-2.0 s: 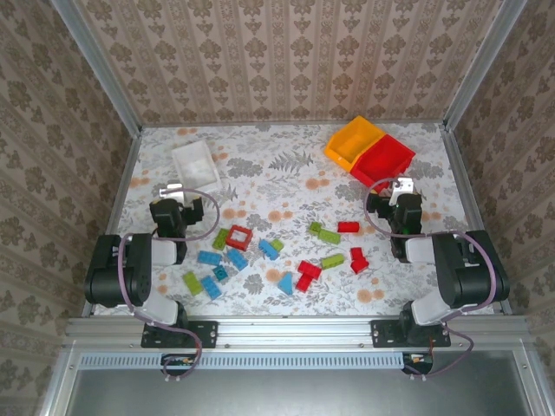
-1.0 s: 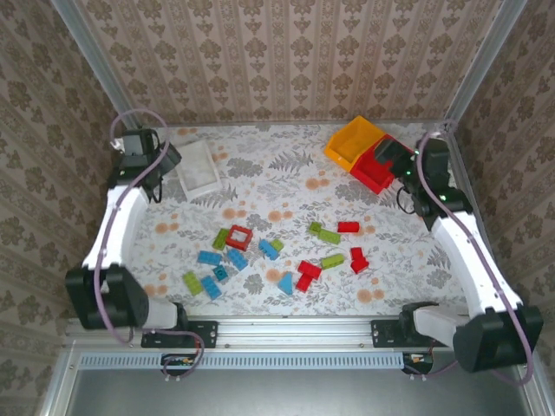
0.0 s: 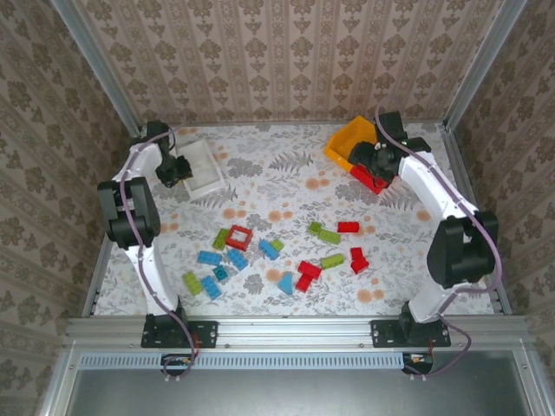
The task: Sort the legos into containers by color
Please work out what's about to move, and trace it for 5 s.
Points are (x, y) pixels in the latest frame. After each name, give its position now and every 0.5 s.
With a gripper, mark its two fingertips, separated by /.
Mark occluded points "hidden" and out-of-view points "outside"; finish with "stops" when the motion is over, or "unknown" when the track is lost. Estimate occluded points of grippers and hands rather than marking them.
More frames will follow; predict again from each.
white bin: (199, 169) (230, 171) (248, 169) (254, 174) (260, 181) stops
orange bin: (355, 144) (355, 144) (349, 147) (327, 173) (309, 186) (304, 188) stops
red bin: (382, 163) (382, 163) (382, 161) (366, 178) (348, 185) (344, 187) stops
long green brick: (332, 261) (332, 261) (332, 261) (332, 261) (332, 261) (332, 261) (332, 261) (332, 261) (333, 253) (335, 232) (337, 212)
robot's left gripper: (183, 181)/(188, 179) (214, 180)/(217, 180) (233, 178)/(235, 178) (236, 180)/(238, 180) (242, 187)/(244, 187) (240, 188)/(249, 188) (232, 181)/(247, 179) (257, 232)/(274, 238) (255, 236)/(272, 245) (254, 237)/(270, 247) (270, 218)/(286, 226)
robot's right gripper: (355, 160)/(376, 172) (359, 148)/(374, 158) (362, 153)/(367, 155) (344, 178)/(347, 179) (324, 188)/(327, 188) (318, 187)/(331, 187) (332, 180)/(347, 181) (335, 246)/(356, 252) (328, 256)/(343, 269) (329, 259)/(334, 264) (340, 208)/(346, 211)

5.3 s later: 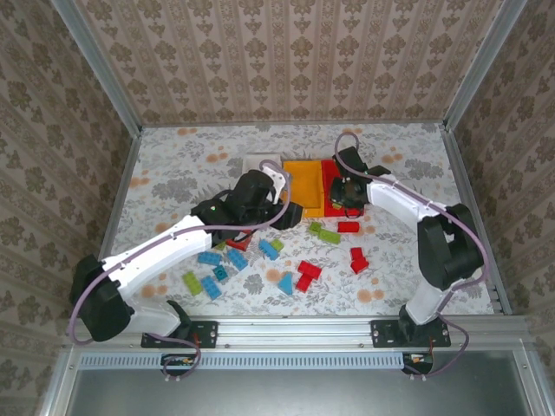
red square frame brick: (238, 237) (238, 237) (238, 237) (238, 237) (236, 235) (243, 207) (259, 175) (265, 174) (265, 179) (265, 183) hidden
small red brick: (359, 265) (359, 265) (359, 265) (359, 265) (359, 265) (359, 265) (359, 265) (359, 265) (359, 265) (359, 265) (350, 255)
robot's left gripper: (281, 203)/(299, 210) (246, 214)/(262, 214) (235, 232)/(248, 227) (238, 234)/(247, 227) (241, 233)/(246, 229) (248, 200)/(252, 198) (266, 170)/(270, 169) (269, 173)/(278, 171) (261, 178)/(274, 176) (286, 221)/(304, 227) (289, 226)/(306, 234)
robot's right gripper: (336, 198)/(342, 200) (334, 191)/(347, 195) (296, 224)/(311, 219) (292, 227)/(307, 222) (292, 228)/(307, 222) (296, 215)/(311, 211) (294, 184)/(310, 183) (300, 184)/(316, 184) (329, 206)/(346, 207) (349, 256)/(375, 262) (351, 260)/(370, 271)

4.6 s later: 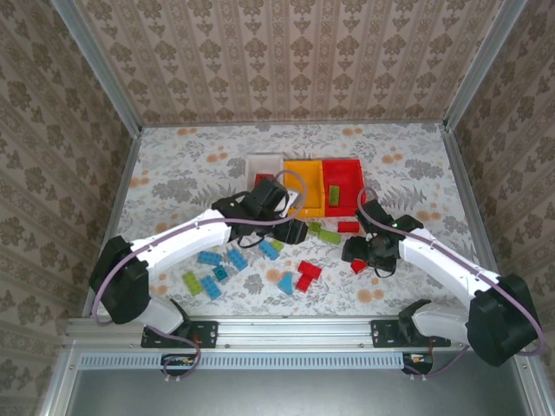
small red brick: (359, 265) (348, 253) (335, 238) (327, 229) hidden hidden hidden (258, 197) stops
robot's left gripper: (286, 226)/(303, 233) (289, 226)/(305, 235) (287, 227)/(303, 235) (256, 205)/(274, 207) (241, 207)/(259, 205) (228, 210)/(247, 207) (221, 214)/(241, 212) (217, 218)/(237, 215) (195, 257)/(213, 246) (200, 260)/(211, 244) (204, 265)/(210, 254)
robot's right gripper: (349, 258)/(375, 264) (351, 260)/(369, 271) (356, 260)/(364, 266) (305, 211)/(314, 213) (294, 200)/(303, 200) (263, 187)/(271, 187) (256, 188)/(268, 187) (261, 191)/(278, 188) (257, 247)/(273, 231) (253, 256)/(267, 235) (254, 256)/(268, 235)

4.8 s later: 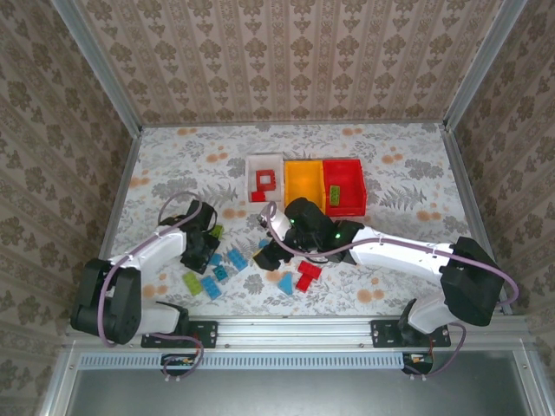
long blue brick: (209, 258) (220, 246) (277, 196) (308, 192) (309, 196) stops
long green brick: hidden hidden (329, 237) (329, 237) hidden hidden (329, 237) (329, 238) hidden hidden (347, 198)
robot's left gripper: (203, 266)/(211, 251) (204, 254)/(209, 247) (281, 185)/(290, 184) (305, 190)/(313, 191) (300, 194)/(313, 195) (278, 189)/(294, 189) (259, 205)/(274, 204) (258, 202)/(274, 201) (258, 203)/(274, 202) (274, 192)/(290, 192) (292, 188)/(308, 191)
robot's right gripper: (254, 256)/(268, 235) (258, 247)/(274, 228) (323, 193)/(349, 190) (343, 202)/(369, 203) (330, 233)/(353, 226) (311, 237)/(332, 227) (314, 240)/(332, 226) (318, 242)/(331, 230) (323, 245)/(330, 239) (341, 211)/(349, 208) (340, 194)/(350, 194)

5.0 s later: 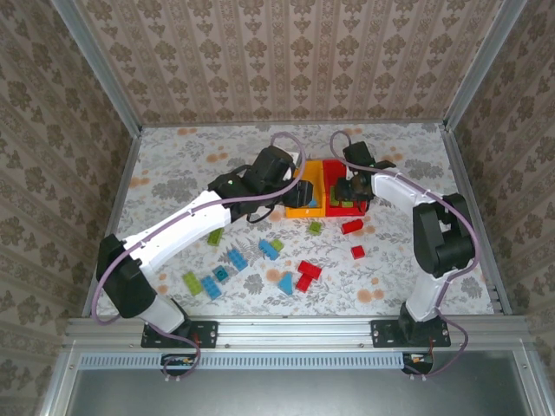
long red brick: (310, 270) (310, 270) (310, 270) (310, 270) (310, 270) (306, 264) (302, 258) (300, 257) (291, 247) (275, 213) (266, 189)
robot's left gripper: (292, 188)/(308, 191) (259, 206)/(275, 205) (285, 245)/(302, 250) (304, 256)/(319, 278) (309, 256)/(317, 283) (309, 256)/(315, 276) (305, 247)/(312, 262) (301, 252)/(306, 259) (295, 250)/(301, 256) (269, 197)/(277, 201) (264, 183)/(273, 186)
robot's right gripper: (340, 195)/(351, 195) (329, 183)/(347, 182) (334, 233)/(355, 229) (351, 243)/(375, 243) (362, 246)/(388, 247) (364, 247)/(390, 250) (359, 245)/(384, 248) (344, 243)/(366, 244) (341, 239)/(362, 241) (326, 229)/(345, 228) (316, 219)/(336, 217)

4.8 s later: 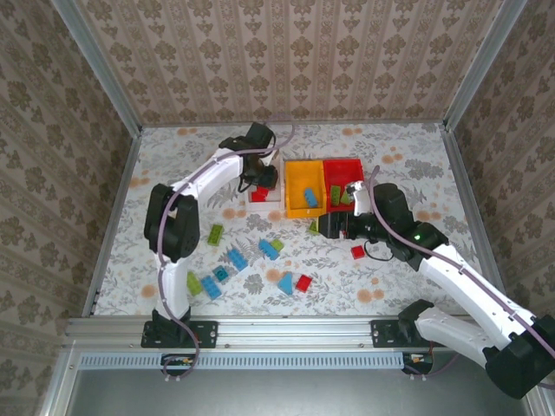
small green brick: (315, 228) (315, 228) hidden hidden hidden hidden hidden (341, 180) stops
robot's left gripper: (263, 182)/(271, 184) (262, 183)/(275, 185) (254, 195)/(273, 197) (247, 218)/(267, 220) (242, 220)/(262, 222) (257, 210)/(277, 212) (289, 186)/(310, 191) (277, 197)/(299, 202) (207, 271)/(228, 261) (208, 283)/(225, 272) (205, 300)/(224, 289)
robot's right gripper: (317, 222)/(336, 219) (317, 221)/(337, 218) (310, 237)/(334, 233) (306, 232)/(329, 234) (309, 227)/(319, 229) (335, 202)/(344, 204) (334, 173)/(341, 175) (333, 174)/(348, 178) (291, 222)/(309, 215) (279, 250)/(292, 237) (279, 253)/(291, 240)

